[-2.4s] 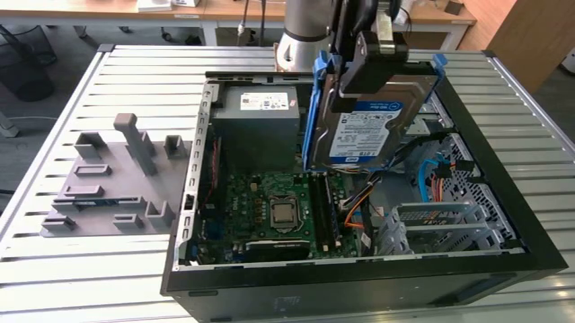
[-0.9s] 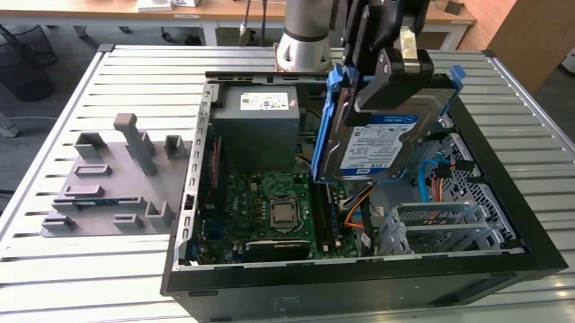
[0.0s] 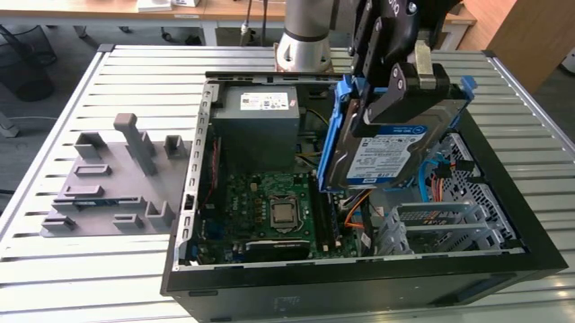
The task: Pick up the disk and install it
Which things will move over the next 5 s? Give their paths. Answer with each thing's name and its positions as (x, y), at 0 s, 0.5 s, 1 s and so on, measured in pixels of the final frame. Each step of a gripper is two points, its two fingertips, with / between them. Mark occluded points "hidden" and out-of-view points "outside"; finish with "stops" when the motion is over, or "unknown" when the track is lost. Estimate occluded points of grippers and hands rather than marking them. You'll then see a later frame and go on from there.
hard disk in blue caddy: (391, 135) (402, 139) (412, 142) (416, 144) (420, 148) (423, 150) (432, 152) (441, 153) (445, 154) (447, 155) (452, 157)
gripper: (355, 111)/(361, 132) (366, 116)/(373, 137) (379, 117)/(386, 139) (382, 119)/(389, 141) (384, 127)/(392, 149) (387, 130)/(395, 152) (394, 131)/(402, 154) (405, 132)/(414, 154) (409, 132)/(418, 154) (410, 133)/(419, 156) (414, 135)/(423, 158)

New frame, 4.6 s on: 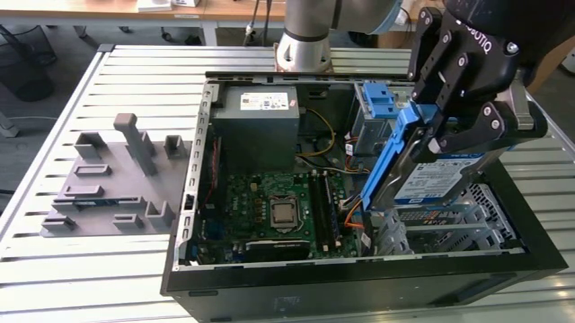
hard disk in blue caddy: (447, 155) (453, 157) (461, 157) (466, 157) (469, 157) (472, 158) (477, 158) (481, 159) (483, 160) stops
gripper: (411, 134)/(420, 157) (416, 135)/(425, 158) (426, 135)/(436, 158) (430, 135)/(440, 158) (432, 135)/(442, 158) (436, 136)/(447, 158) (441, 136)/(452, 158) (445, 137)/(456, 159) (448, 138)/(459, 161) (450, 140)/(462, 162) (453, 140)/(464, 162)

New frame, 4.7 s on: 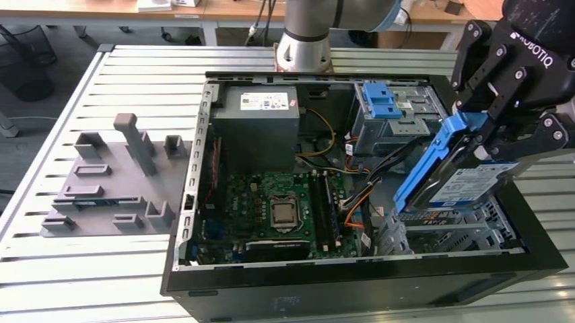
hard disk in blue caddy: (486, 161) (488, 162) (489, 164) (489, 166) (488, 168) (486, 171) (484, 173) (483, 175) (481, 178) stops
gripper: (451, 140)/(463, 162) (454, 140)/(465, 162) (455, 141)/(467, 163) (456, 144)/(467, 166) (456, 146)/(468, 168) (457, 148)/(468, 170) (457, 149)/(468, 172) (456, 151)/(467, 173) (455, 153)/(466, 175) stops

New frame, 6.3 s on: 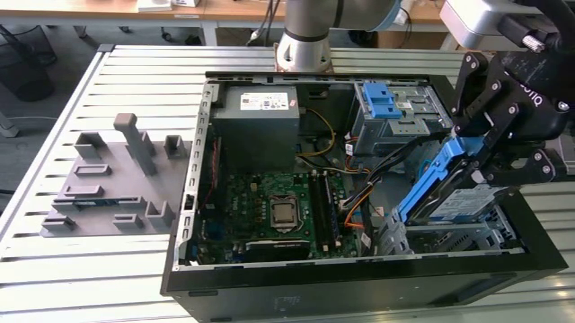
hard disk in blue caddy: (474, 185) (472, 188) (470, 190) (468, 193) (465, 196) (464, 198) (462, 201) (460, 203) (458, 205) (457, 207) (455, 210)
gripper: (450, 161)/(461, 183) (449, 163)/(460, 185) (448, 165)/(458, 187) (447, 167)/(457, 189) (445, 169)/(455, 191) (444, 171)/(453, 193) (442, 173)/(452, 195) (441, 175)/(450, 197) (439, 178)/(448, 200) (437, 181)/(446, 202) (435, 183)/(444, 204)

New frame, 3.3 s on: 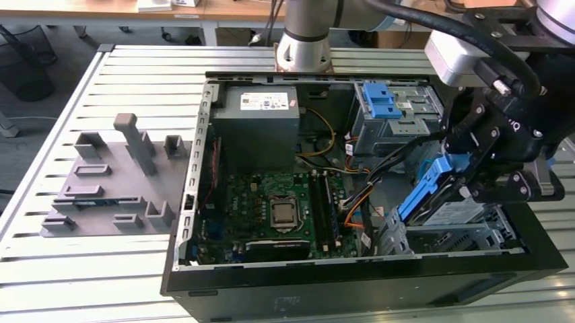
hard disk in blue caddy: (461, 202) (459, 204) (457, 206) (456, 209) (454, 211) (452, 214) (451, 215) (449, 217) stops
gripper: (441, 175)/(451, 196) (439, 177)/(449, 199) (438, 180)/(447, 201) (436, 182)/(445, 203) (434, 184)/(443, 205) (432, 186)/(441, 207) (431, 189)/(439, 209) (429, 191)/(437, 211) (428, 193)/(436, 213) stops

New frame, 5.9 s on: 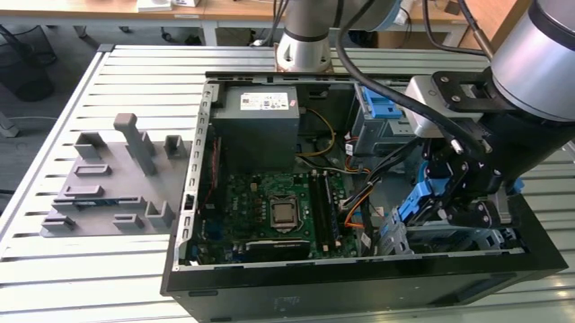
hard disk in blue caddy: (446, 223) (439, 230) (435, 235) stops
gripper: (425, 197)/(432, 217) (424, 197)/(432, 218) (423, 192)/(434, 223) (423, 192)/(434, 223) (424, 199)/(431, 217) (427, 205)/(429, 210) (428, 207)/(428, 209) (427, 207)/(428, 209) (427, 207)/(428, 209) (430, 207)/(430, 209) (439, 206)/(439, 208)

